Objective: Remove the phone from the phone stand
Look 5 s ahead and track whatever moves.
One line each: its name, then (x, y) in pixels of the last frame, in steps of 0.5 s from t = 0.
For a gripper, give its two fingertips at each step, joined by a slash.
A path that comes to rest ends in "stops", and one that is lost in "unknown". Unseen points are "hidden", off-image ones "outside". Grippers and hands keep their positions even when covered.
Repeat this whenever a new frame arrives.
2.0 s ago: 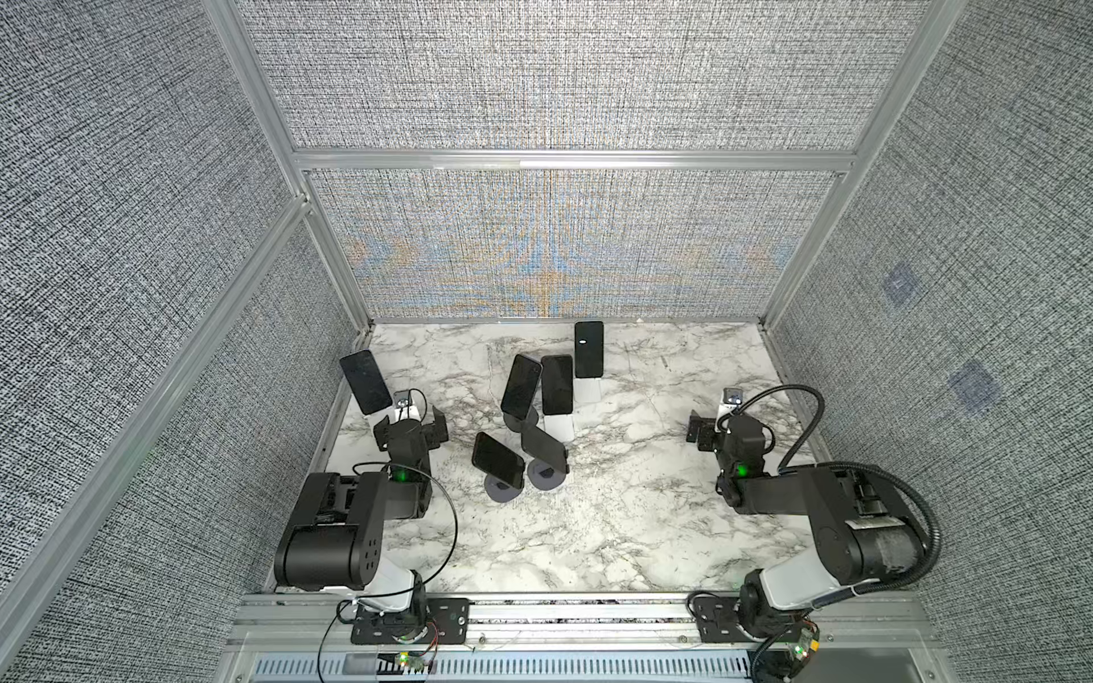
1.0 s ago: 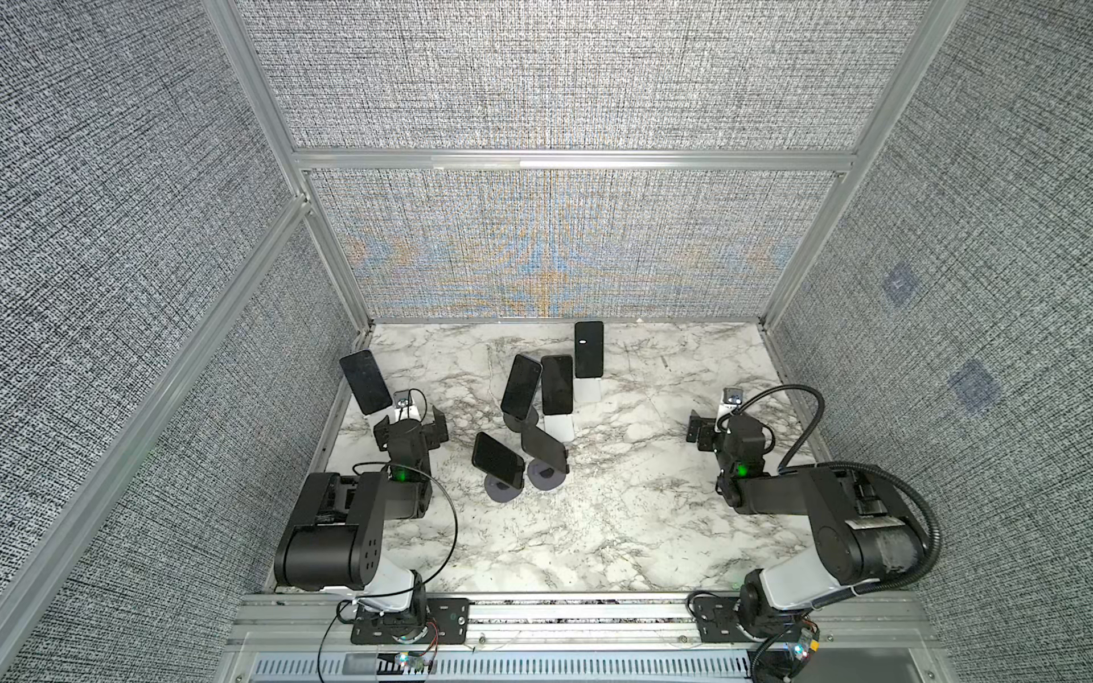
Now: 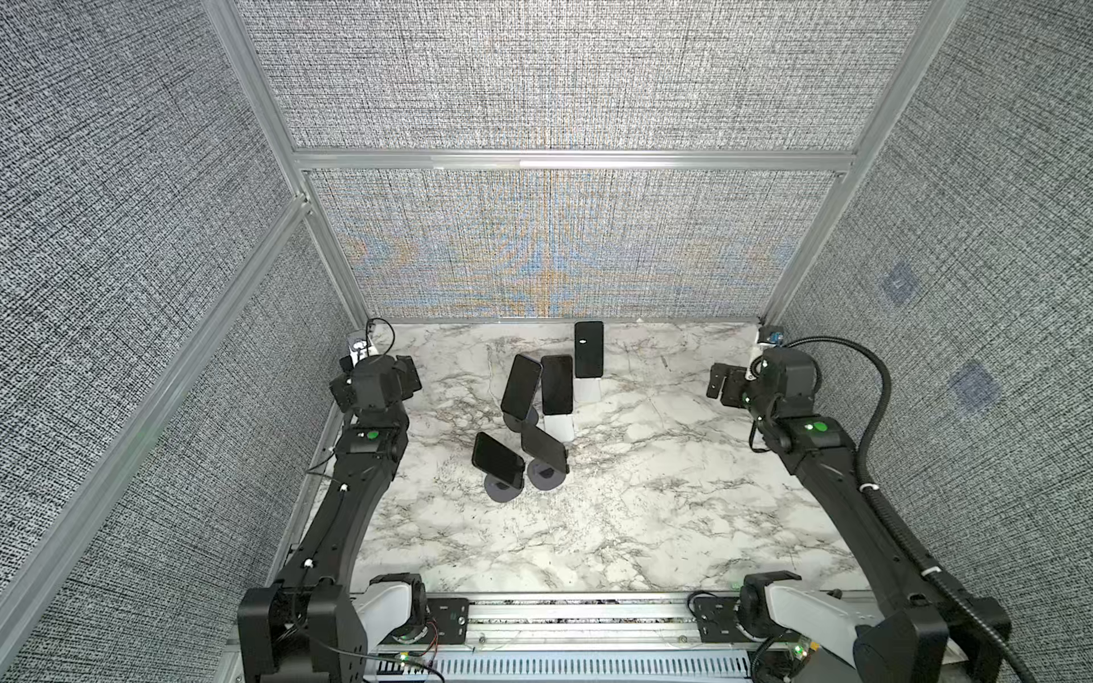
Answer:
black smartphone: hidden (365, 382) (365, 382) (365, 382) (365, 382) (365, 382) (364, 382) (364, 383) (365, 386) (393, 392) (425, 366)
robot's left gripper: (348, 376)/(396, 360) (334, 384)/(379, 366) (345, 390)/(387, 372) (345, 390)/(386, 374) (341, 387)/(381, 371) (343, 383)/(380, 369) (346, 382)/(377, 370) (343, 381)/(373, 369) (345, 386)/(375, 373) (373, 409)/(401, 394) (396, 372)/(425, 360)
robot's right gripper: (713, 369)/(762, 375) (688, 413)/(732, 418) (686, 420)/(730, 425) (688, 423)/(732, 427) (688, 424)/(732, 427) (689, 424)/(733, 427) (688, 423)/(733, 426) (689, 423)/(733, 425) (689, 426)/(733, 428) (687, 427)/(731, 430) (663, 429)/(704, 425)

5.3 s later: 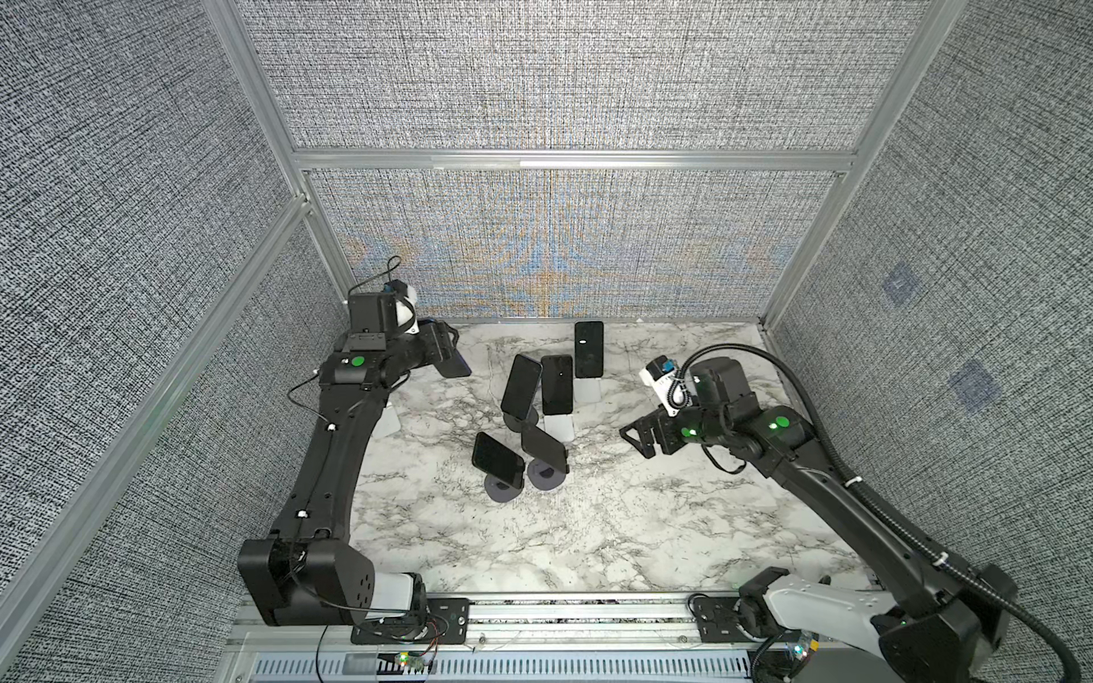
black smartphone: (444, 350) (514, 362) (556, 374) (579, 390) (600, 423) (617, 449) (625, 460) (636, 447) (636, 432) (630, 422) (624, 413)
robot's left gripper: (426, 343)/(456, 335) (504, 354)/(530, 347) (542, 368)/(568, 360) (560, 383)/(587, 376) (588, 409)/(615, 403) (609, 438)/(635, 431) (610, 439)/(642, 431) (603, 415)/(635, 407) (619, 399)/(635, 398) (631, 394)/(632, 394) (632, 391)/(634, 391)
robot's right gripper: (622, 431)/(656, 412) (554, 406)/(571, 385) (546, 397)/(554, 388) (565, 404)/(565, 404) (594, 431)/(594, 430) (613, 459)/(613, 458) (615, 467)/(615, 467) (629, 462)/(629, 462) (631, 445)/(631, 445) (623, 428)/(623, 428) (624, 413)/(626, 412)

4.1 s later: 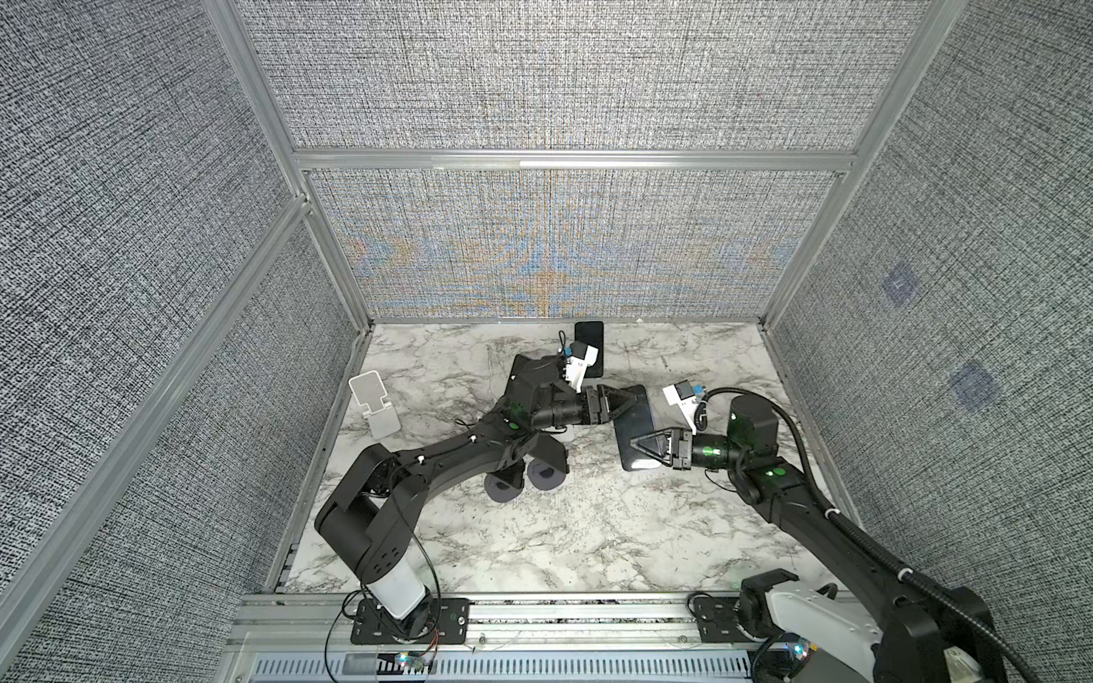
black smartphone: (635, 429) (629, 420) (623, 412) (617, 406) (609, 413) (608, 410) (608, 410) (632, 408) (653, 425) (633, 434) (604, 434)
robot's left gripper: (621, 401)/(635, 399) (632, 391)/(632, 391) (630, 389)/(632, 389) (614, 389)/(616, 388) (610, 394)/(612, 393) (612, 392)/(614, 391) (612, 391)/(616, 389) (611, 390)/(622, 385) (587, 365)/(601, 360) (502, 365)/(518, 359) (484, 385)/(499, 381)
robot's right gripper: (629, 442)/(630, 442) (623, 425)/(623, 425) (626, 405)/(635, 403) (633, 426)/(664, 420) (594, 426)/(630, 418) (595, 423)/(622, 418) (597, 420)/(621, 416) (615, 417)/(639, 416) (647, 432)/(674, 433) (614, 445)/(640, 445) (584, 442)/(608, 442)

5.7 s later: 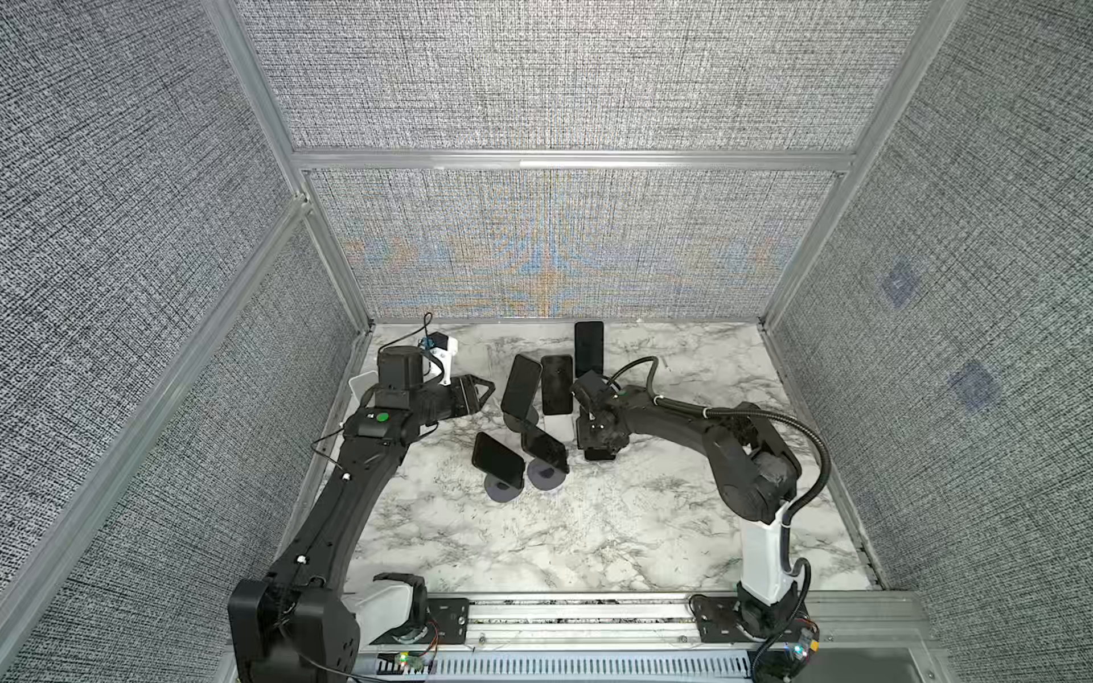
black smartphone: (499, 459) (499, 459) (499, 459) (499, 459) (499, 459) (499, 459) (499, 459) (499, 459) (494, 455) (492, 444) (471, 396)
robot's left gripper: (478, 390)/(493, 387) (474, 390)/(489, 386) (471, 390)/(485, 386) (469, 393)/(488, 388) (467, 423)/(493, 417) (469, 444)/(491, 436) (473, 451)/(490, 445) (475, 454)/(488, 449) (477, 449)/(480, 448) (476, 435)/(479, 434) (457, 390)/(460, 389)
robot's right gripper: (583, 441)/(607, 441) (582, 442)/(608, 441) (580, 440)/(607, 439) (578, 444)/(610, 443) (598, 458)/(629, 455) (614, 479)/(641, 471) (627, 481)/(655, 474) (629, 480)/(658, 474) (630, 483)/(659, 478) (627, 483)/(655, 477) (619, 454)/(644, 443)

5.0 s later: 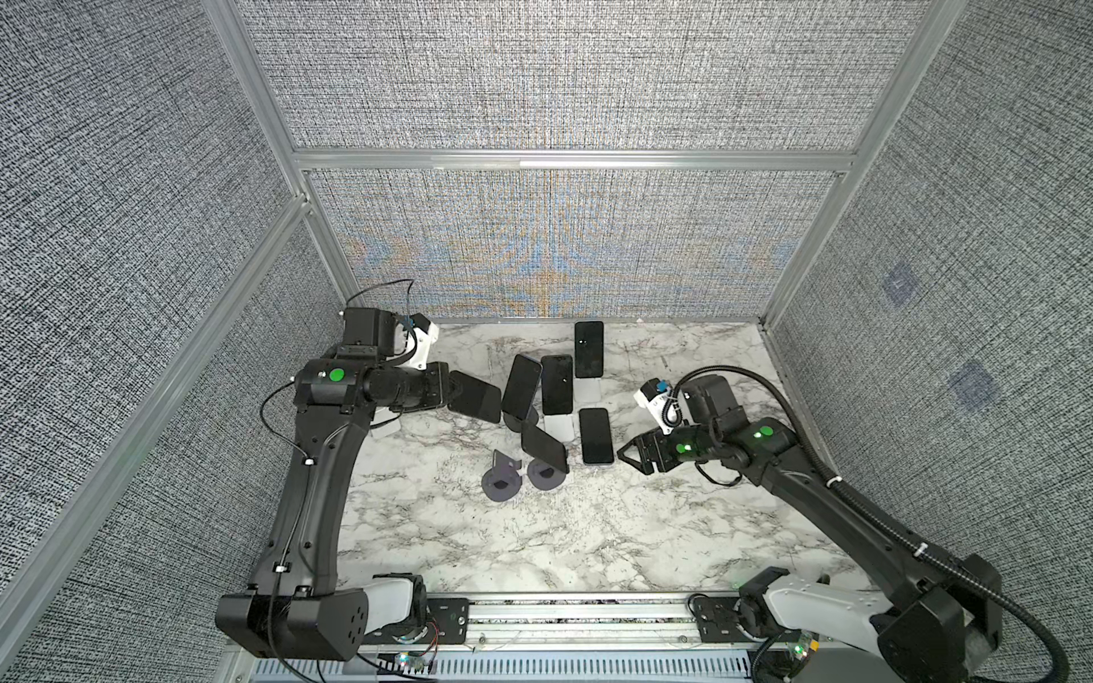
black smartphone: (471, 396) (527, 394) (567, 413) (574, 420) (573, 418) (572, 417) (570, 415) (570, 413) (574, 410) (604, 407) (640, 408)
robot's left gripper: (457, 390)/(460, 389) (510, 381)/(512, 380) (542, 399)/(543, 398) (551, 411)/(552, 410) (553, 410)/(554, 409) (553, 406)/(554, 405) (553, 405)/(554, 404) (552, 407)/(555, 402) (547, 406)/(553, 397) (529, 393)/(535, 384) (526, 389)/(531, 382)
robot's right gripper: (619, 454)/(644, 443) (625, 456)/(640, 422) (626, 443)/(628, 397) (594, 441)/(594, 397) (577, 441)/(581, 400) (571, 437)/(578, 398) (572, 434)/(575, 408) (571, 431)/(575, 406) (574, 429)/(580, 404) (594, 422)/(611, 401) (630, 411)/(657, 409)

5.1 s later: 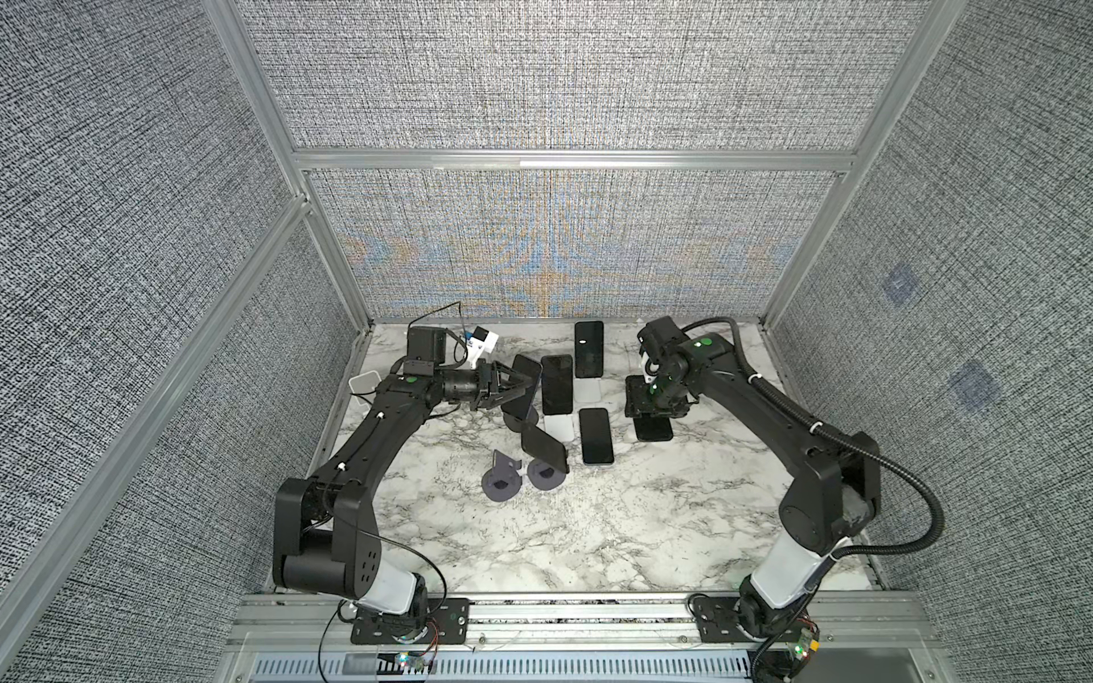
black smartphone: (649, 408) (644, 426) (637, 430) (635, 431) (635, 432) (634, 435) (633, 436) stops
robot's right gripper: (629, 413)/(657, 413) (625, 433)/(652, 430) (619, 436)/(644, 433) (618, 437)/(644, 434) (618, 438)/(643, 436) (617, 439)/(645, 437) (617, 438)/(646, 436) (659, 436)/(669, 435) (654, 441)/(660, 440) (647, 441)/(653, 440) (641, 441)/(648, 440)

